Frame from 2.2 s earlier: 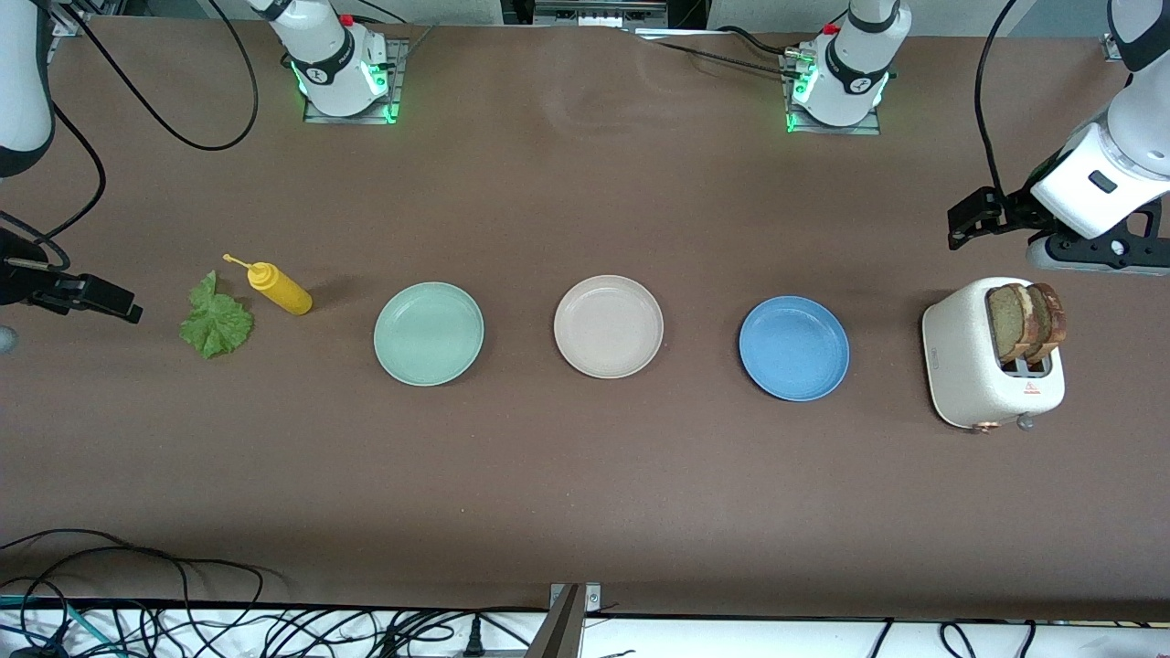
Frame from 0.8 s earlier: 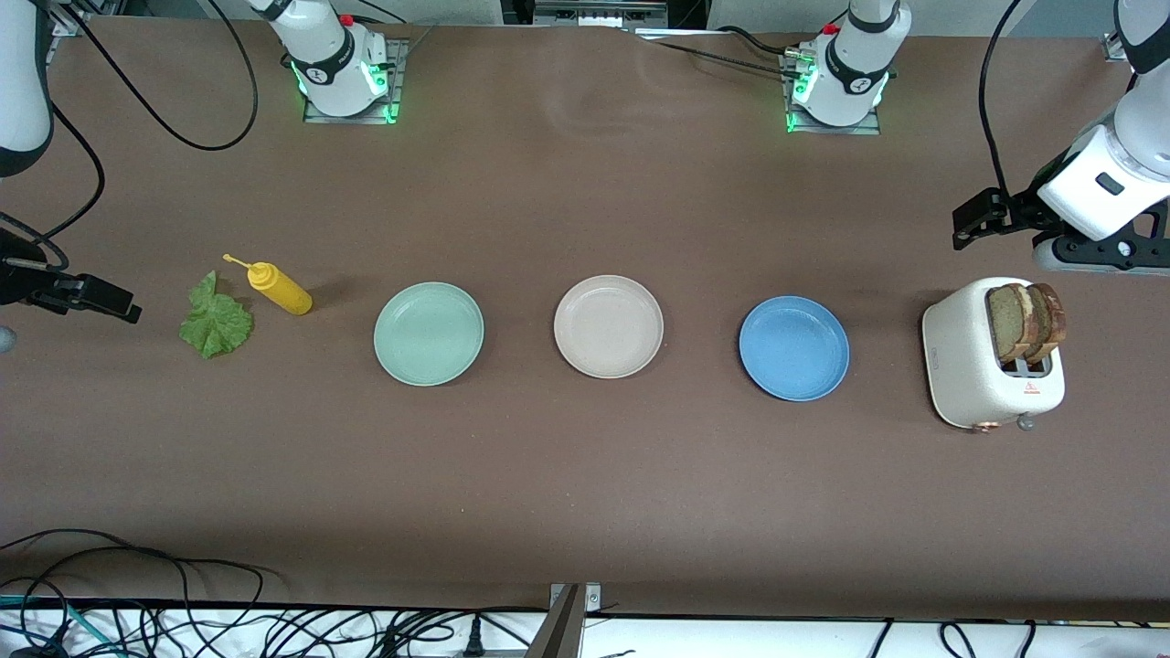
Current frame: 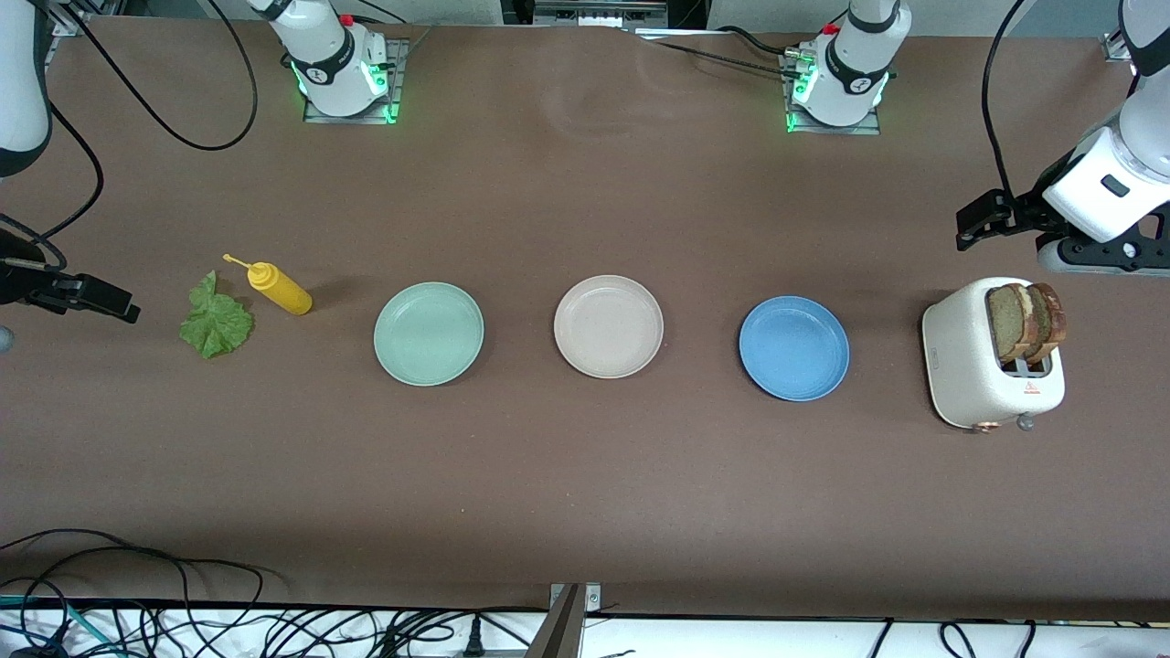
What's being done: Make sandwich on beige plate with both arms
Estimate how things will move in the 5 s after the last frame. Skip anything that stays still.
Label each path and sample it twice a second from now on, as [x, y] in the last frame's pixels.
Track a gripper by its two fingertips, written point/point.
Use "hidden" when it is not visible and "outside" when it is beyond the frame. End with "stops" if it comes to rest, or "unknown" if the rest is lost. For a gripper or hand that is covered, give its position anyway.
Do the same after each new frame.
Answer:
robot's left gripper: [961, 243]/[1035, 246] [965, 247]/[1037, 250] [965, 249]/[1037, 251] [965, 249]/[1037, 251] [965, 249]/[1037, 251] [965, 249]/[1037, 251] [965, 249]/[1037, 251] [964, 250]/[1036, 252] [988, 269]/[1059, 271] [1005, 309]/[1071, 312] [982, 311]/[1041, 313]

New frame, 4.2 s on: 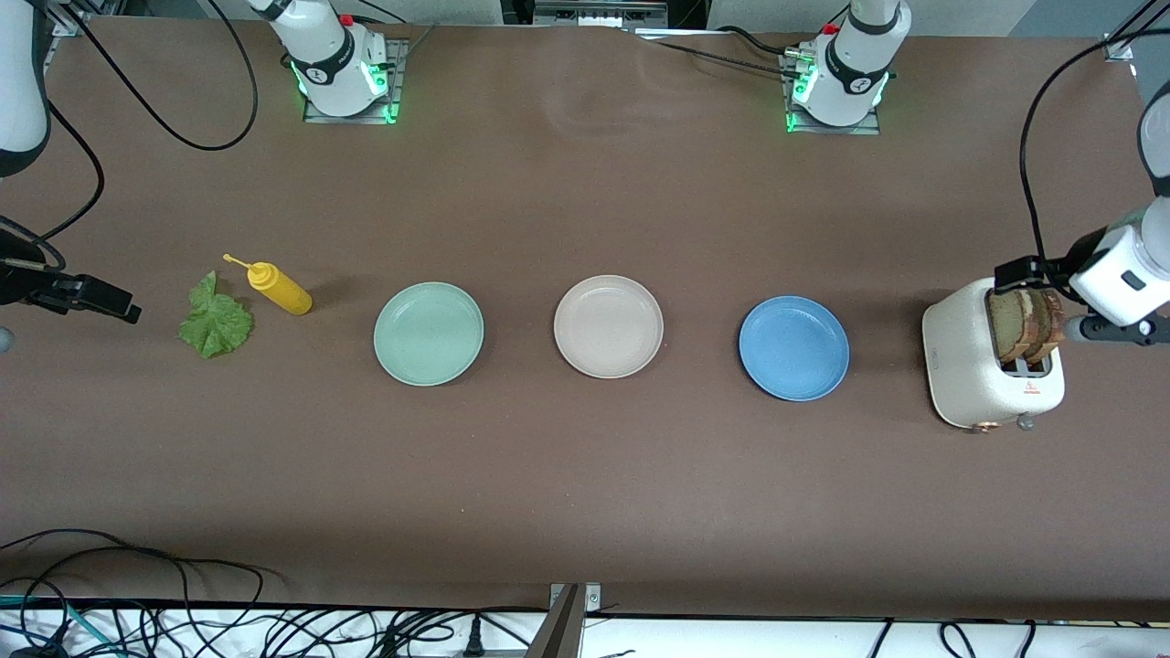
light brown bread slice: [1009, 324] [1009, 324] [1009, 324] [1008, 323] [983, 316] [957, 310] [834, 296] [706, 292] [618, 299] [597, 312] [602, 319]
robot's left gripper: [999, 287]/[1069, 289] [993, 313]/[1055, 316] [983, 309]/[1035, 310] [997, 309]/[1013, 310] [1027, 294]/[1037, 294] [991, 275]/[1001, 277] [844, 266]/[852, 269] [702, 260]/[707, 263] [634, 282]/[639, 285] [614, 298]/[618, 302] [614, 297]/[635, 313]
robot's right gripper: [68, 308]/[132, 316] [68, 308]/[132, 316] [68, 308]/[132, 316] [68, 308]/[132, 316] [68, 308]/[132, 316] [68, 308]/[132, 316] [68, 308]/[132, 316] [68, 308]/[132, 317] [68, 308]/[132, 317] [84, 318]/[145, 328] [116, 325]/[172, 335]

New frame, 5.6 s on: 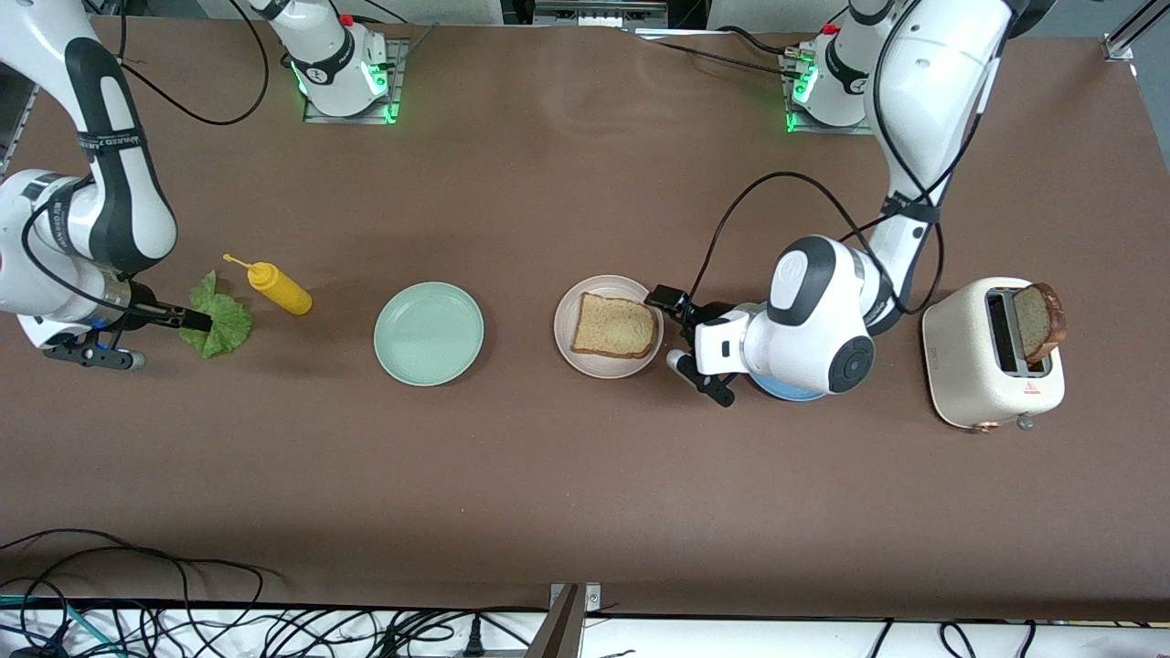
green lettuce leaf: [216, 320] [216, 320] [216, 320] [216, 320] [204, 326] [188, 333] [139, 336] [180, 340] [288, 346] [424, 362] [531, 374]
robot's left gripper: [650, 298]/[683, 327] [714, 288]/[762, 317] [839, 283]/[902, 309] [941, 269]/[1013, 286] stops
robot's right gripper: [155, 317]/[205, 326] [175, 312]/[222, 319] [176, 305]/[222, 312] [189, 306]/[223, 313] [207, 311]/[211, 312] [190, 321]/[193, 322] [130, 322]/[132, 323] [167, 325]/[170, 325] [297, 327]/[299, 329] [431, 349]/[432, 351] [547, 360]/[548, 362]

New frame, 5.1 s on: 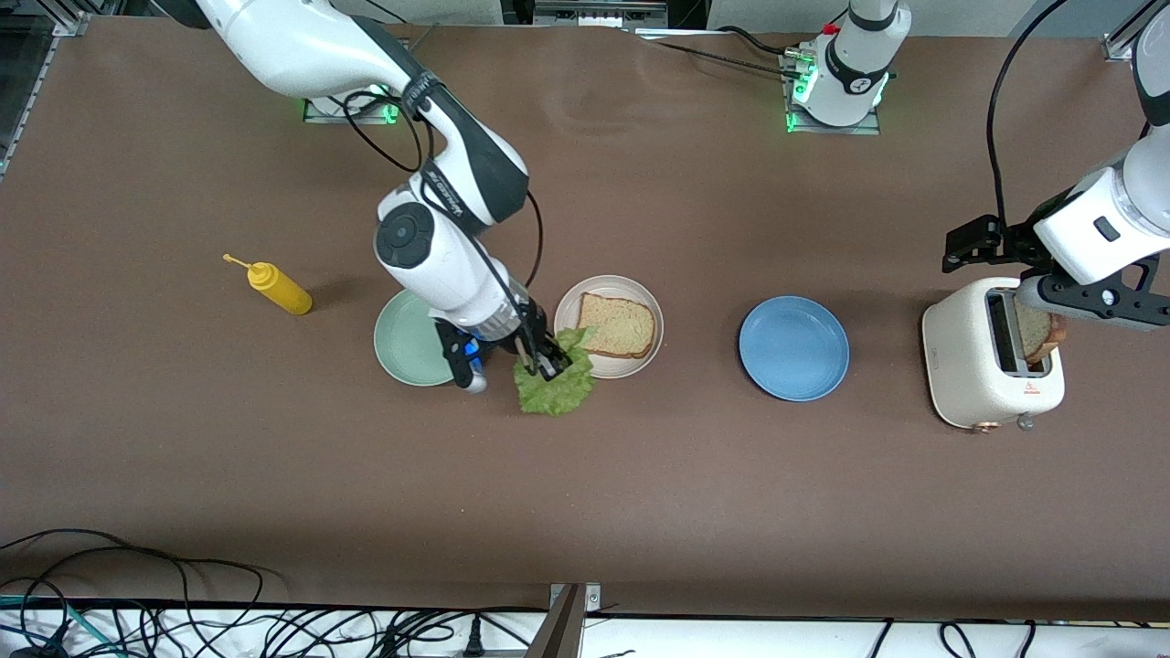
green lettuce leaf: [554, 377] [611, 365] [611, 345] stops
robot's right gripper: [565, 362]/[567, 365] [620, 351]/[621, 353] [619, 333]/[620, 335] [614, 327]/[618, 335] [606, 312]/[623, 351] [500, 307]/[522, 358] [338, 302]/[374, 347] [190, 310]/[245, 331] [122, 334]/[181, 333] [115, 345]/[156, 324] [154, 346]/[177, 307]

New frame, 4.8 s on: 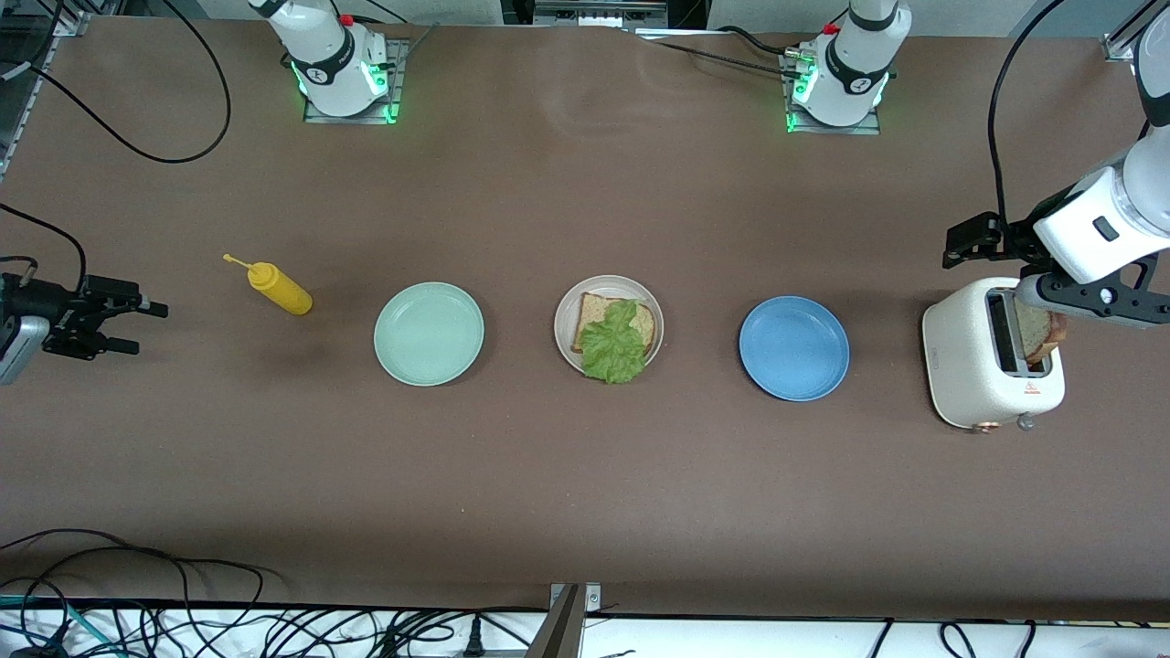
yellow mustard bottle: [278, 287] [278, 287] [278, 287] [278, 287] [278, 287] [281, 284] [282, 283] [282, 283] [282, 283] [290, 297] [306, 324]
robot's left gripper: [948, 260]/[1019, 275] [948, 260]/[1019, 275] [948, 258]/[1019, 273] [949, 257]/[1020, 272] [948, 254]/[1019, 269] [949, 253]/[1019, 268] [949, 253]/[1020, 268] [954, 254]/[1025, 268] [1008, 260]/[1083, 267] [1047, 298]/[1119, 304] [1032, 309]/[1093, 317]
robot's right gripper: [138, 347]/[166, 313] [172, 341]/[188, 295] [198, 334]/[208, 286] [226, 335]/[234, 288] [258, 342]/[263, 295] [274, 336]/[278, 290] [269, 327]/[273, 281] [277, 306]/[281, 260] [286, 307]/[291, 261] [298, 314]/[303, 275] [304, 337]/[307, 319]

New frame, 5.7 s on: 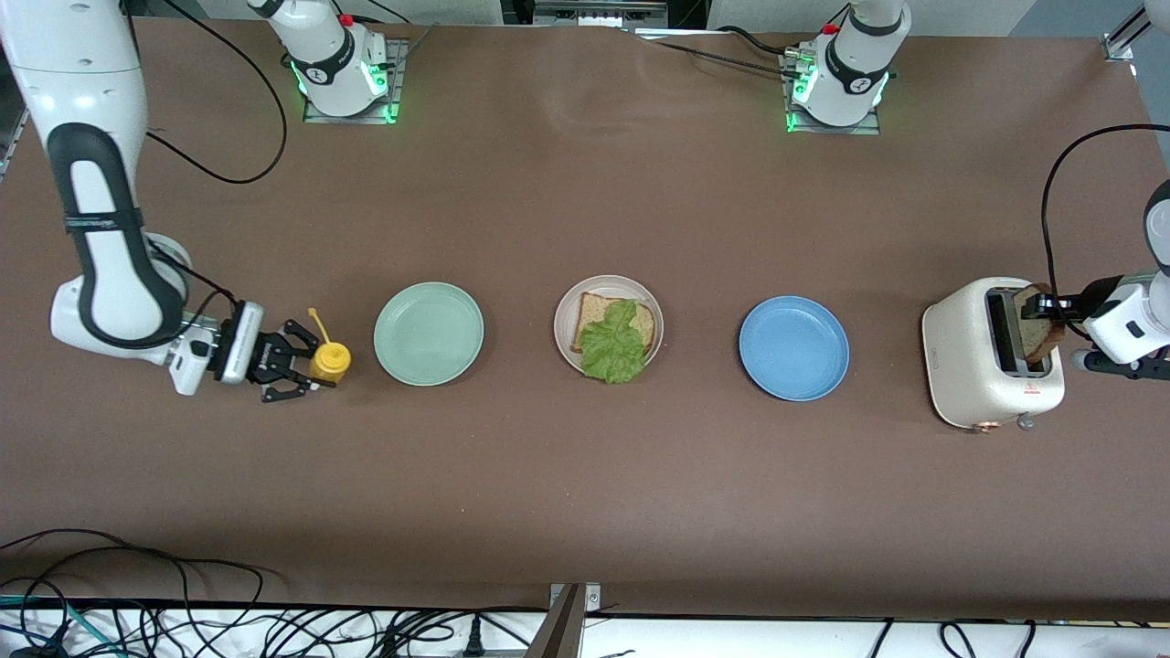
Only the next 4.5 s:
dark-crusted bread slice: [1038, 322] [1051, 318] [1060, 315] [1046, 316] [1020, 315] [992, 313] [904, 296] [784, 287] [650, 287] [592, 291]
yellow mustard bottle: [329, 362] [412, 375] [482, 384] [494, 373] [501, 363] [512, 357] [412, 373] [317, 365] [251, 332] [254, 305]
robot's left gripper: [1023, 312]/[1051, 316] [1061, 303]/[1069, 304] [1078, 293]/[1085, 294] [1062, 289]/[1070, 291] [1033, 288]/[1040, 290] [1012, 284]/[1020, 287] [947, 272]/[953, 275] [776, 251]/[780, 255] [669, 278]/[672, 281] [611, 285]/[614, 288]
robot's right gripper: [334, 383]/[339, 364] [399, 404]/[404, 388] [454, 395]/[460, 380] [461, 382]/[465, 368] [485, 359]/[488, 346] [484, 362]/[486, 350] [384, 387]/[390, 373] [281, 374]/[285, 358] [267, 345]/[269, 330] [278, 320]/[279, 306]

